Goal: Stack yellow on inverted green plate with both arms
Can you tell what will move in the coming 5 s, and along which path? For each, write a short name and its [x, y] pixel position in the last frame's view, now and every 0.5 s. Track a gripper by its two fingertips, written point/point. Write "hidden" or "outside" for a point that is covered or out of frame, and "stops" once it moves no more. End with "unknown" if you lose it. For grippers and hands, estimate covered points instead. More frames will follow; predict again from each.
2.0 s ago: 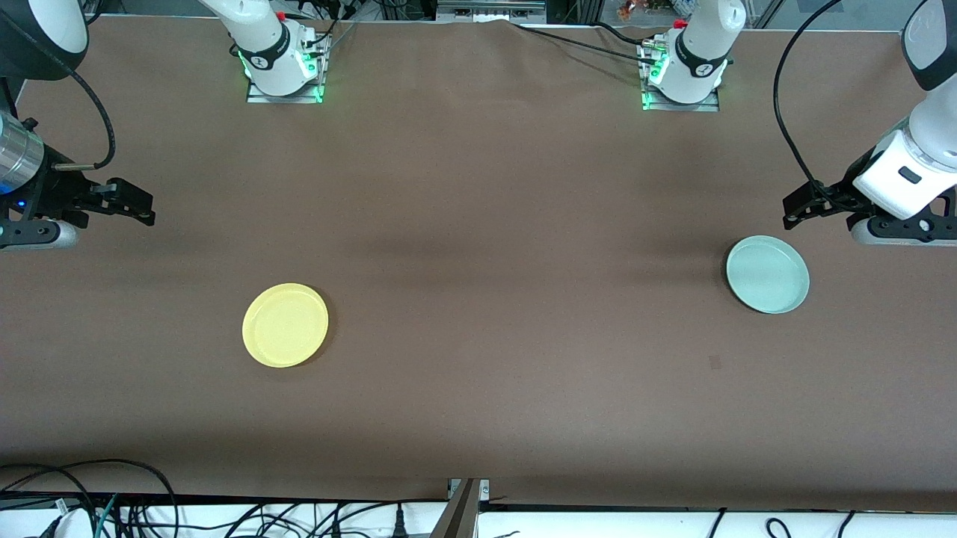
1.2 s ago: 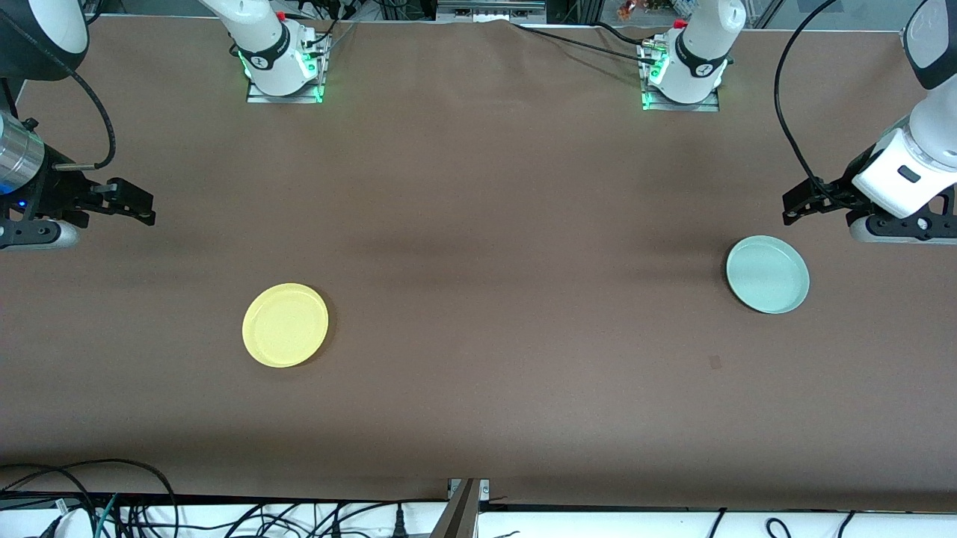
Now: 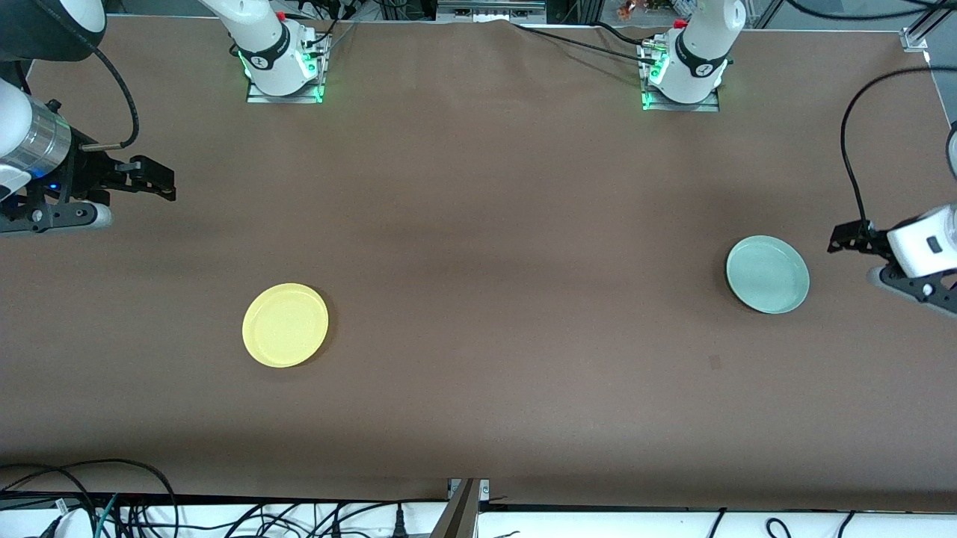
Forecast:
pale green plate: [767, 275] [767, 275] [767, 275] [767, 275] [769, 276] [758, 276] [733, 276] [697, 272] [629, 254] [578, 251] [566, 254]
robot's left gripper: [832, 245]/[883, 267] [818, 283]/[859, 309] [785, 282]/[819, 308] [787, 288]/[812, 309] [799, 299]/[802, 301] [803, 305]/[805, 307] [800, 313]/[801, 314] [740, 303]/[742, 304] [648, 271]/[650, 272] [593, 250]/[594, 250] [576, 246]/[577, 247]
robot's right gripper: [111, 200]/[170, 195] [110, 201]/[170, 196] [111, 202]/[171, 197] [111, 204]/[171, 195] [109, 205]/[168, 195] [108, 205]/[167, 196] [110, 206]/[169, 197] [120, 214]/[177, 206] stops

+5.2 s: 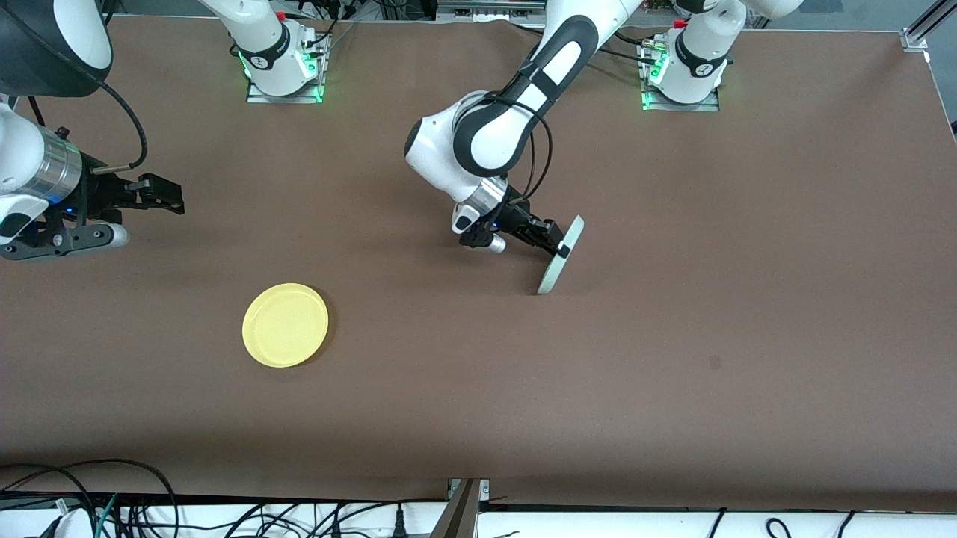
pale green plate: [561, 256] [530, 239] stops
yellow plate: [286, 324] [286, 324] [286, 324] [286, 324] [286, 324] [286, 324] [286, 324] [284, 324] [280, 324] [293, 332] [327, 328]
robot's left gripper: [561, 252]/[567, 252] [486, 232]/[517, 236] [461, 255]/[502, 257] [570, 286]/[622, 285] [720, 279]/[783, 279] [803, 257]/[869, 263] [796, 221]/[857, 223] [794, 210]/[854, 211] stops
robot's right gripper: [123, 218]/[179, 209] [123, 218]/[179, 209] [120, 226]/[177, 217] [156, 274]/[207, 266] [192, 318]/[237, 310] [196, 324]/[239, 317] [208, 327]/[248, 320] [218, 326]/[253, 322] [232, 325]/[249, 323] [243, 326]/[245, 326] [279, 328]/[280, 328]

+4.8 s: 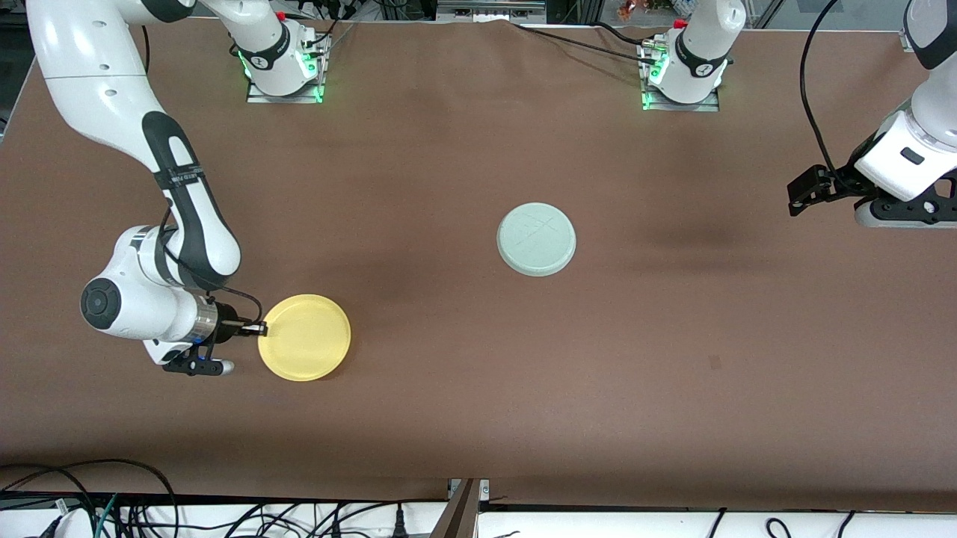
yellow plate: [304, 338] [371, 309] [471, 234] [504, 231] [530, 232] [537, 235] stops
robot's right gripper: [262, 330]/[263, 331] [327, 298]/[328, 299] [431, 222]/[432, 222] [484, 198]/[485, 198] [495, 222]/[496, 223] [501, 222]/[502, 222] [499, 222]/[501, 222] [486, 220]/[510, 226] [469, 223]/[504, 233] [405, 244]/[441, 263] [294, 233]/[333, 257]

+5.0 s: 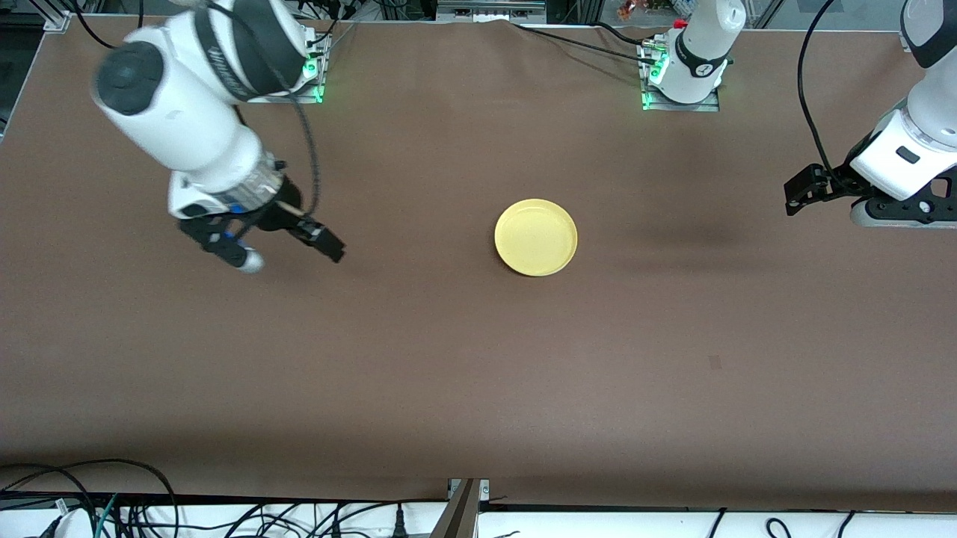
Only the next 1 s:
robot's right gripper: [301, 233]/[339, 257] [203, 242]/[241, 269] [132, 213]/[181, 228]

